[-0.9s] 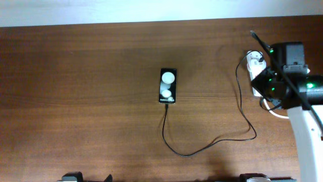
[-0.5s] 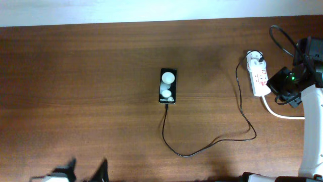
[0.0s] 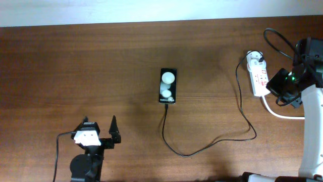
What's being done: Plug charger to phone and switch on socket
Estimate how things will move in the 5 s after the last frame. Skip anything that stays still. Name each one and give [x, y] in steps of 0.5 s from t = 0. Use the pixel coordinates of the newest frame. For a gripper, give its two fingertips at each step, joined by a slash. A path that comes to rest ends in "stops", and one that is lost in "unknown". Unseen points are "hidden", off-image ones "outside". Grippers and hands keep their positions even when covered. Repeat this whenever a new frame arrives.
robot's right gripper: [277, 93]/[277, 93] [276, 86]/[276, 86] [274, 76]/[274, 76] [266, 68]/[266, 69] [262, 71]/[262, 72] [293, 66]/[293, 66] outside outside outside outside outside

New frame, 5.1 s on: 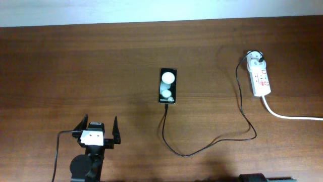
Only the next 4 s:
robot's left gripper: [88, 116]/[115, 117] [88, 116]/[116, 118] [88, 116]/[116, 118] [88, 116]/[116, 118] [88, 116]/[116, 118] [81, 117]/[109, 116] stops
robot's right gripper: outside [247, 102]/[277, 102] [234, 107]/[262, 107] [234, 106]/[262, 108] [231, 109]/[258, 108] stops

